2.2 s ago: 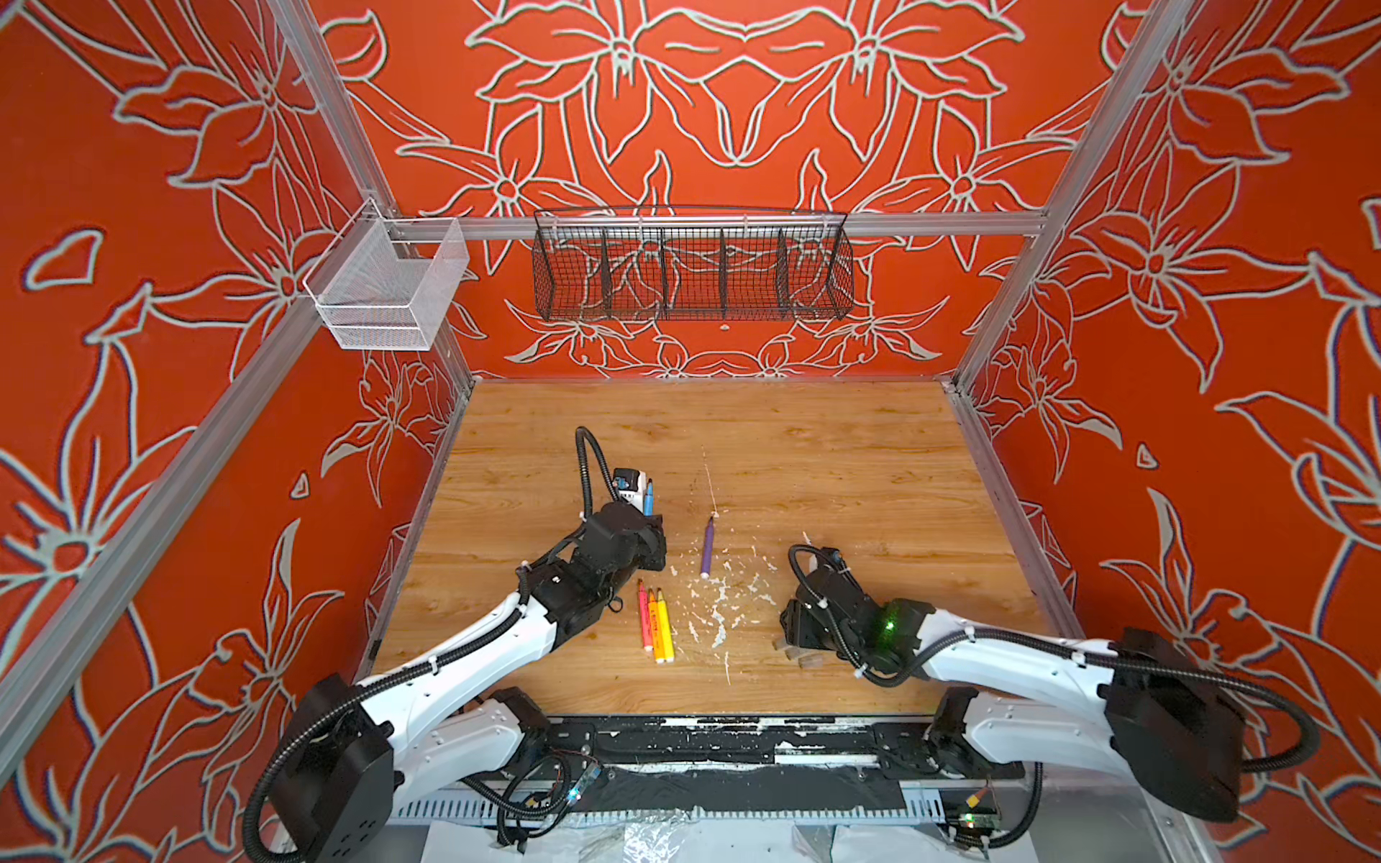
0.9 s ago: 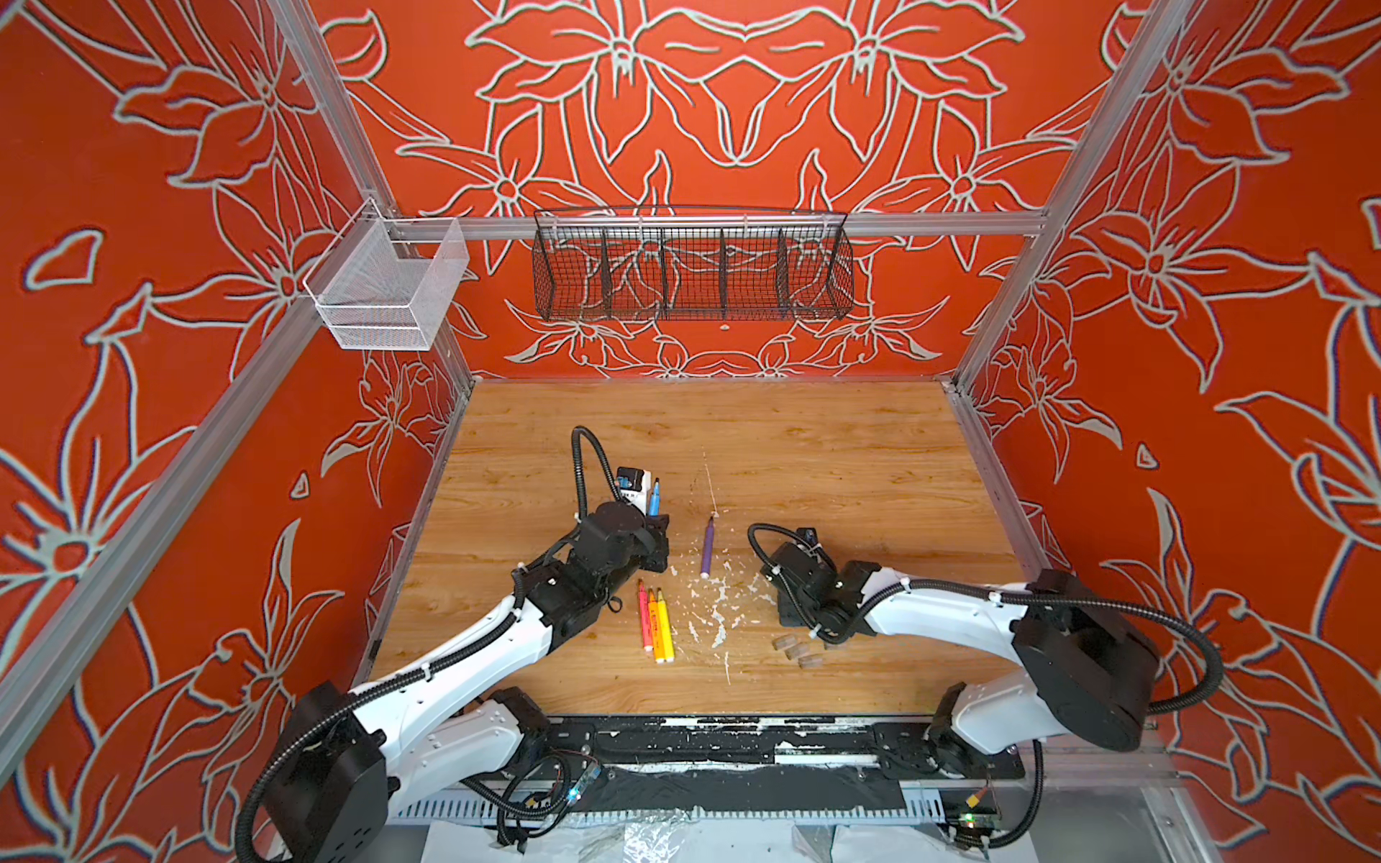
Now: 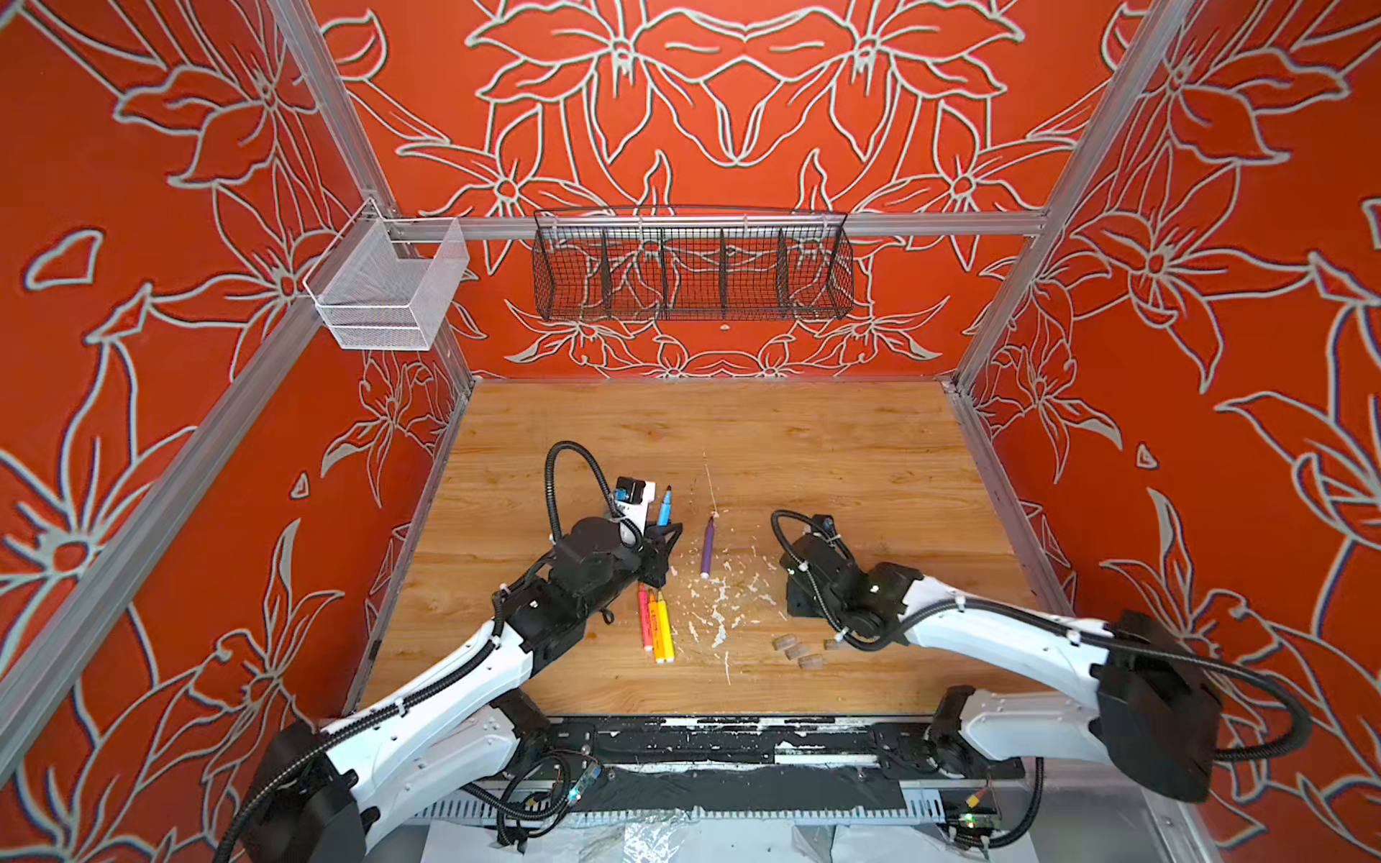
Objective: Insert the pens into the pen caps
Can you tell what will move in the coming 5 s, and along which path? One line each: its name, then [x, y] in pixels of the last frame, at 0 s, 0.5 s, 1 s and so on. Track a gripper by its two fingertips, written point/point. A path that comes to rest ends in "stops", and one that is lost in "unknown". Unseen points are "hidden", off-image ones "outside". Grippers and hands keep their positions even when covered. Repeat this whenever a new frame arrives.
blue pen: [662, 520] [666, 528] [671, 532] [671, 533] [670, 533] [669, 533] [672, 543] [673, 549] [672, 553] [665, 545] [662, 540]
translucent pen cap: hidden [748, 500] [698, 472] [683, 472] [681, 477] [678, 482] [682, 498] [685, 507] [685, 512] [673, 509] [671, 505]
left gripper: [658, 526]/[680, 526] [663, 535]/[688, 535] [667, 539]/[695, 539] [666, 539]/[694, 539] [666, 539]/[694, 538] [665, 539]/[693, 537] [668, 549]/[696, 549] [669, 556]/[698, 556] [668, 559]/[697, 560] [662, 552]/[690, 554] [660, 546]/[688, 548]
right gripper: [788, 598]/[796, 591] [745, 507]/[752, 498] [694, 479]/[703, 472] [679, 479]/[687, 472] [676, 484]/[685, 477] [674, 489]/[682, 482] [678, 504]/[686, 498] [680, 514]/[690, 507] [678, 518]/[689, 512] [674, 548]/[688, 535] [701, 523]/[723, 511]

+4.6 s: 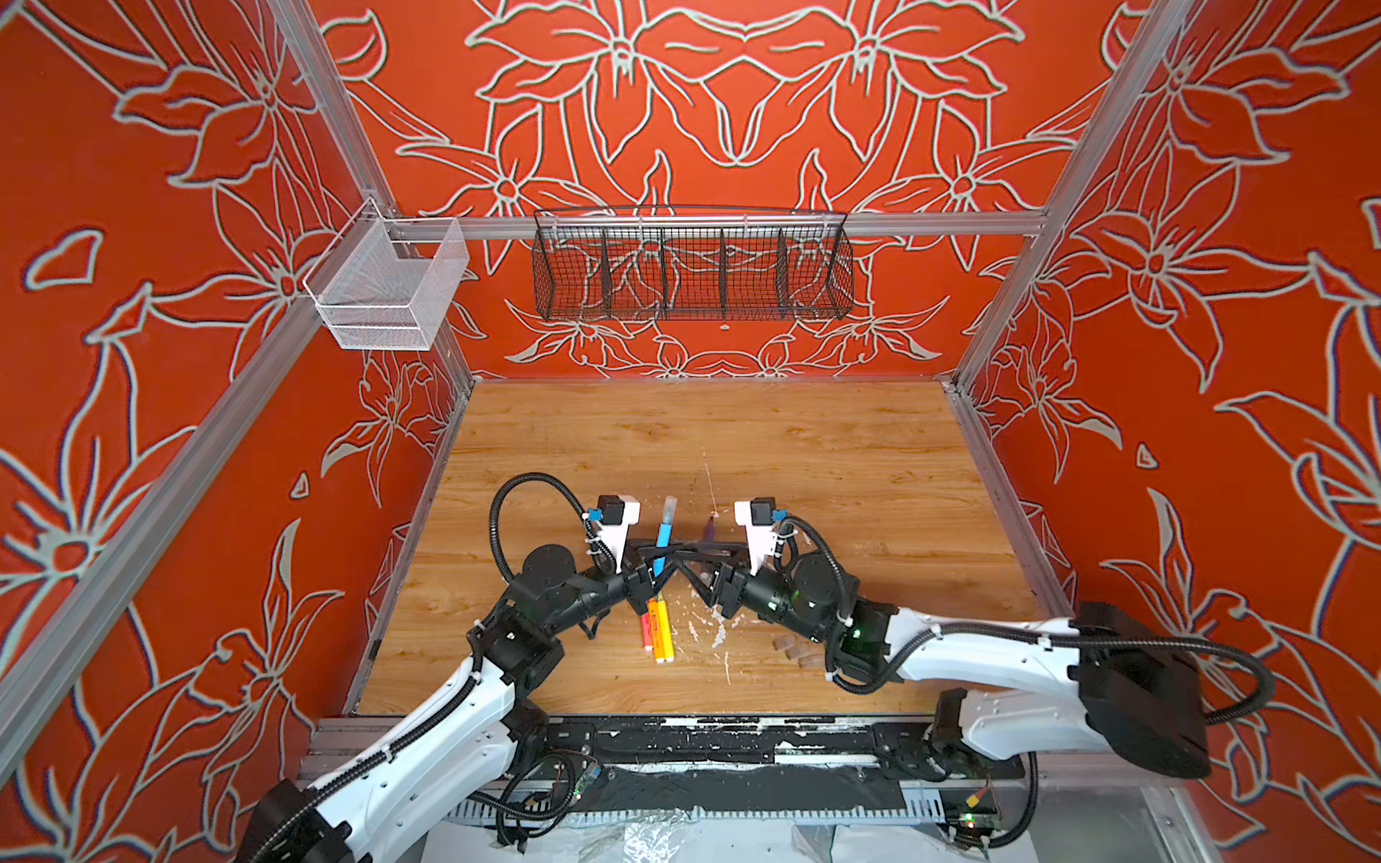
blue pen: [662, 542] [662, 539] [662, 542] [662, 542] [666, 535] [672, 528] [647, 510] [621, 494] hidden hidden hidden
translucent pen cap: [669, 507] [671, 505] [671, 507] [671, 507] [676, 500] [686, 495] [655, 479] [621, 464] hidden hidden hidden
left gripper: [660, 548]/[688, 550] [660, 546]/[688, 548] [660, 546]/[688, 548] [660, 546]/[688, 548] [662, 541]/[690, 541] [668, 532]/[692, 534] [643, 516]/[665, 516] [618, 506]/[636, 504] [621, 532]/[636, 532] [621, 540]/[635, 540] [621, 544]/[634, 544]
right gripper: [673, 559]/[688, 544] [708, 513]/[732, 503] [660, 498]/[686, 490] [660, 498]/[683, 490] [667, 490]/[680, 483] [679, 477]/[690, 471] [714, 493]/[733, 487] [765, 516]/[786, 504] [849, 543]/[857, 510] [858, 550]/[869, 516] [859, 550]/[870, 516]

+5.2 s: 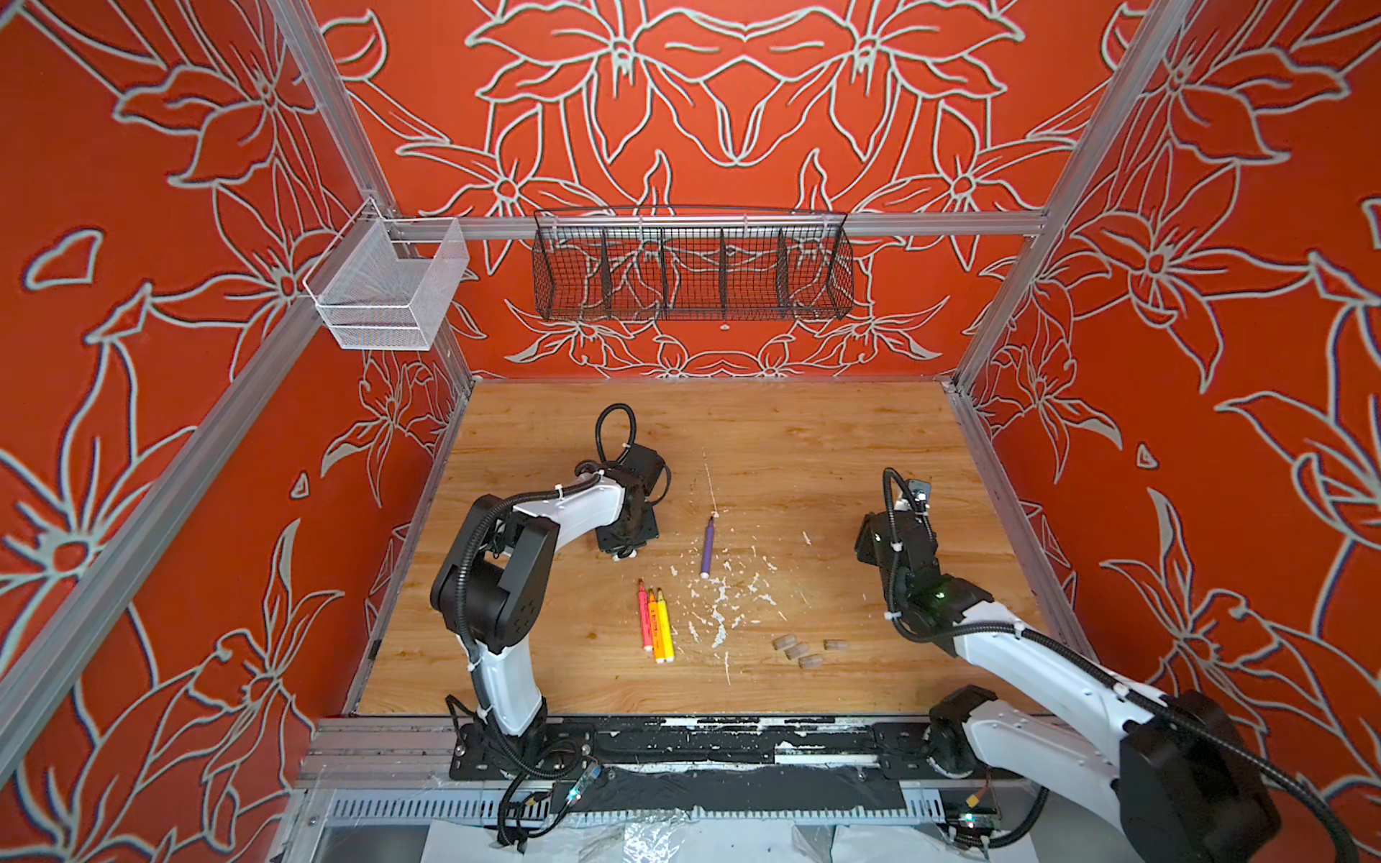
left gripper: [621, 544]/[634, 544] [614, 544]/[642, 544] [640, 537]/[669, 539] [686, 547]/[715, 550] [696, 552]/[723, 556] [702, 553]/[717, 555] [703, 554]/[718, 556] [703, 543]/[719, 546] [697, 531]/[712, 537] [700, 532]/[716, 538] [706, 537]/[723, 544]
right gripper: [859, 550]/[870, 516] [857, 550]/[868, 517] [857, 552]/[866, 520] [857, 552]/[865, 520] [857, 552]/[865, 520] [857, 552]/[865, 520] [857, 552]/[865, 518] [840, 530]/[846, 498] [767, 513]/[793, 512] [725, 513]/[749, 512] [712, 513]/[729, 507]

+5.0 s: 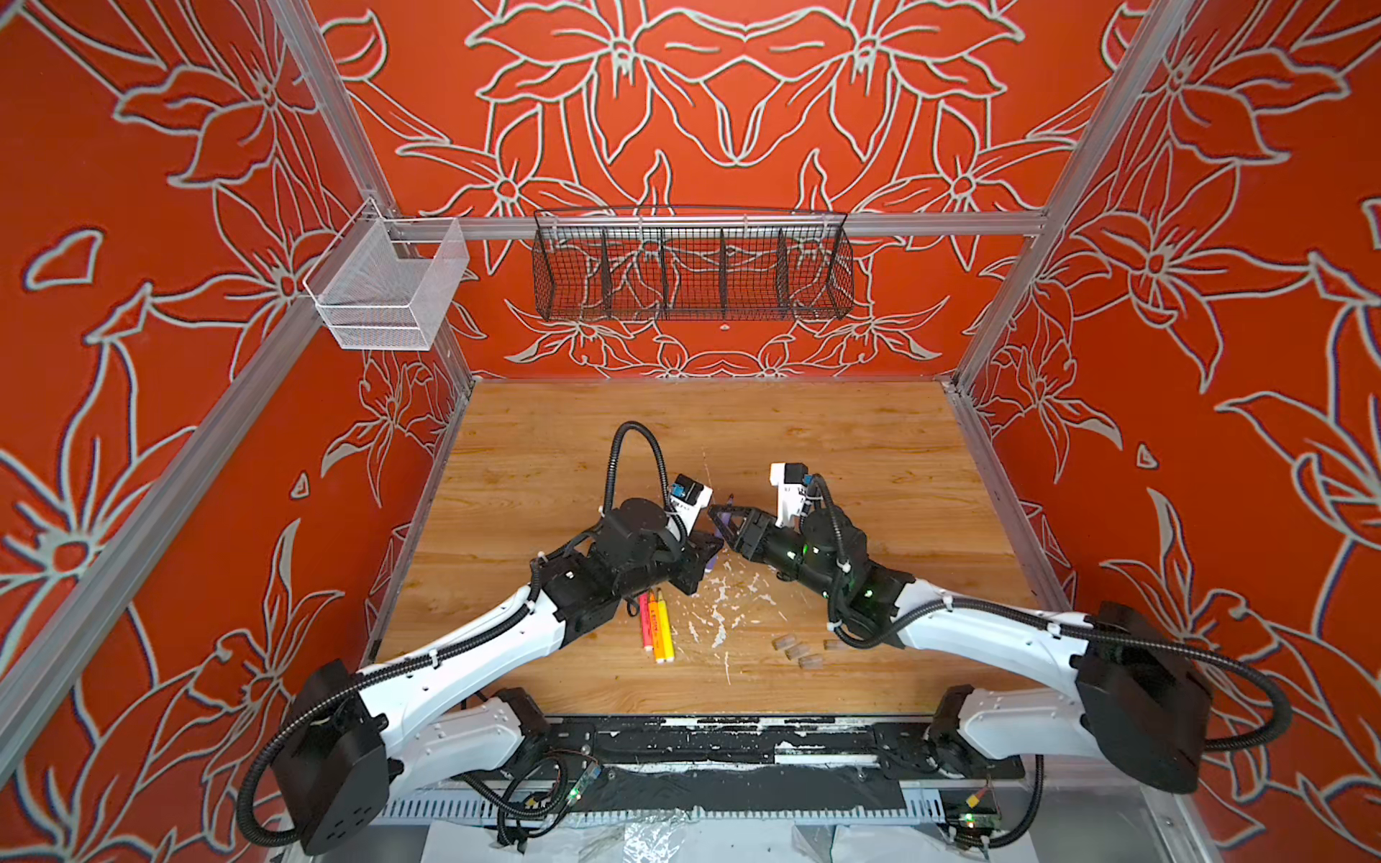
purple pen: [714, 531] [712, 531] [708, 531] [703, 529] [691, 521] stops
left gripper: [706, 537]/[723, 544] [703, 537]/[723, 544] [701, 537]/[721, 544] [697, 536]/[716, 542] [685, 529]/[706, 536] stops
right gripper: [712, 513]/[729, 507] [708, 518]/[725, 511] [703, 522]/[716, 513] [712, 523]/[726, 516] [753, 530]/[776, 530] [779, 581]/[800, 573] [805, 634]/[822, 618] [817, 655]/[833, 637] [819, 653]/[837, 638] stops

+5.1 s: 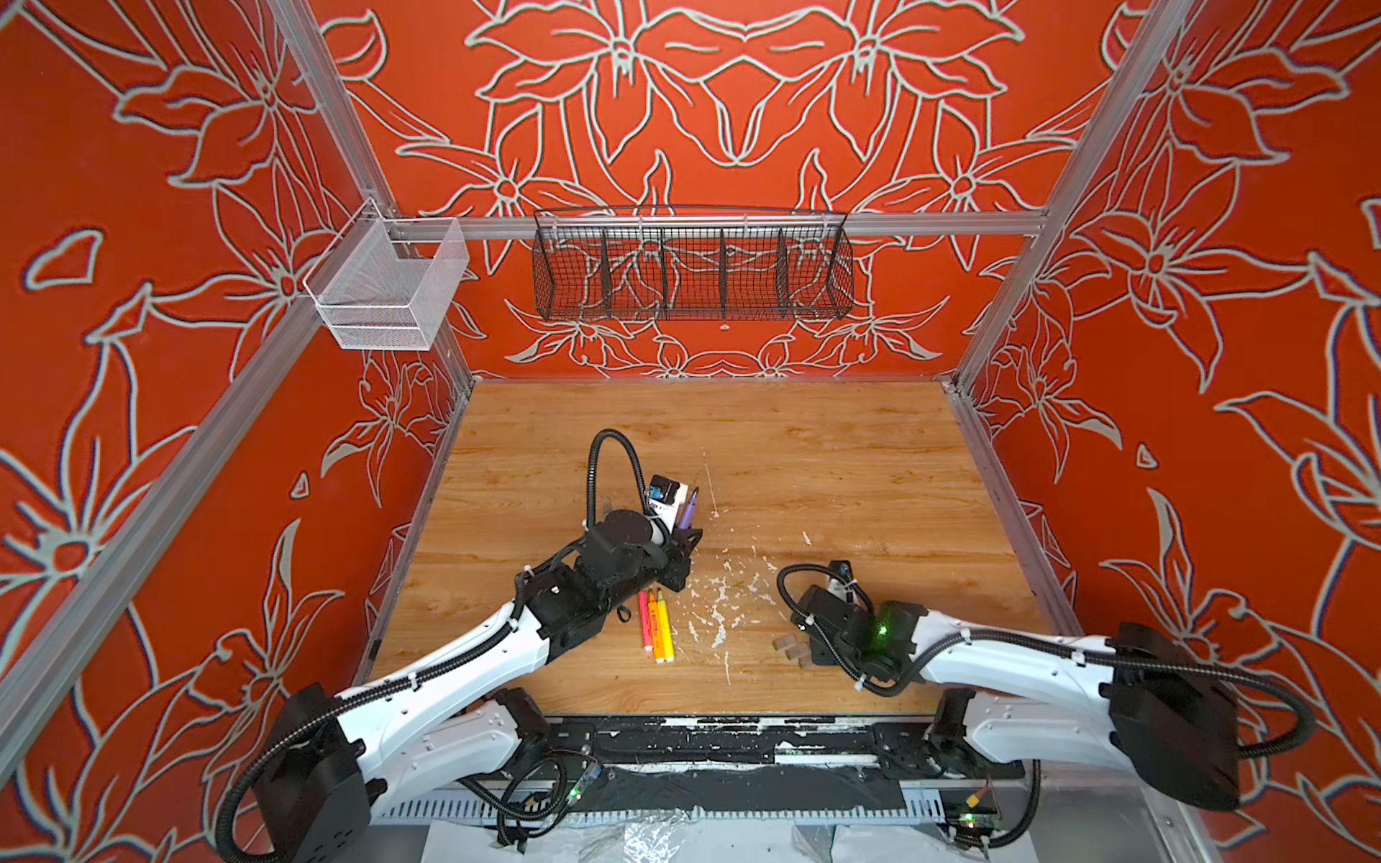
purple pen: [684, 520] [683, 527] [682, 531] [682, 530] [681, 529] [680, 531] [679, 531] [678, 532] [678, 540] stops
translucent pen cap: hidden hidden hidden [755, 496] [711, 474] [694, 476] [692, 476] [689, 482] [690, 496] [694, 505] [692, 512]
left gripper: [678, 529]/[701, 533] [676, 535]/[701, 538] [675, 539]/[702, 542] [675, 539]/[703, 541] [675, 538]/[703, 540] [675, 539]/[701, 542] [675, 539]/[701, 541] [673, 541]/[701, 541] [673, 549]/[701, 550] [675, 555]/[701, 557] [674, 558]/[700, 562]
right gripper: [826, 647]/[837, 639] [820, 611]/[829, 602] [798, 561]/[808, 553] [748, 502]/[759, 496] [704, 481]/[715, 474] [688, 485]/[699, 476] [685, 482]/[696, 476] [682, 489]/[693, 482] [684, 504]/[694, 496] [687, 512]/[698, 505] [686, 527]/[698, 519]

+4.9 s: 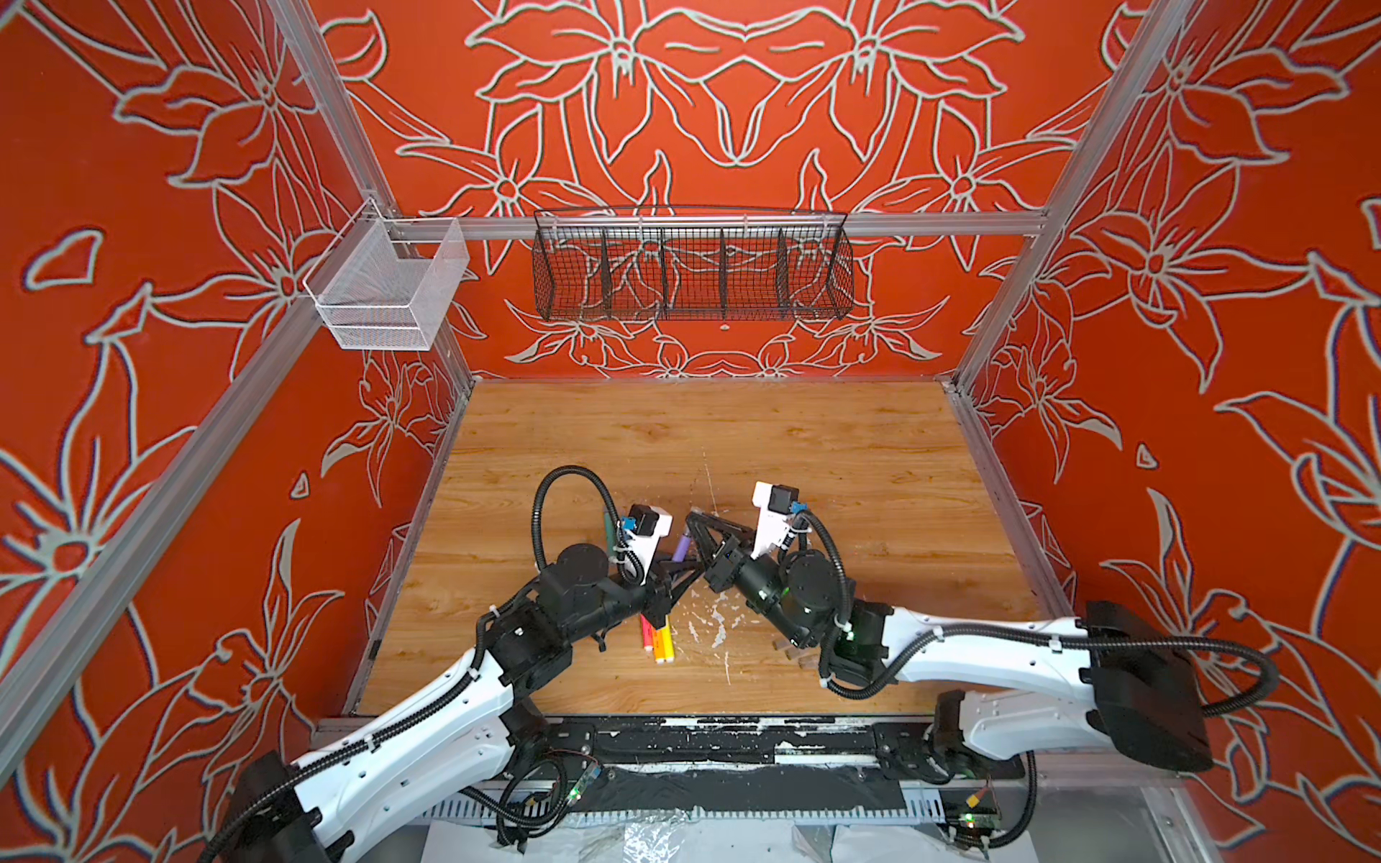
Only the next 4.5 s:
purple pen: [680, 552] [671, 537] [669, 535] [668, 535] [667, 535] [667, 540] [672, 550] [684, 533] [628, 498] hidden
translucent pen cap: [695, 513] [682, 505] [679, 501] [677, 501] [675, 501] [677, 508] [684, 518] [701, 503] [626, 468] hidden
left gripper: [675, 561]/[701, 565] [667, 546]/[695, 548] [665, 544]/[694, 544] [664, 544]/[692, 544] [662, 544]/[690, 544] [663, 549]/[691, 552] [667, 558]/[695, 563] [678, 539]/[703, 548] [621, 505]/[643, 505] [639, 529]/[654, 529]
right gripper: [688, 520]/[699, 513] [678, 557]/[693, 542] [686, 517]/[710, 506] [662, 493]/[687, 485] [655, 492]/[678, 484] [662, 497]/[680, 491] [672, 506]/[684, 500] [690, 488]/[701, 483] [757, 511]/[790, 507] [852, 518]/[865, 488]

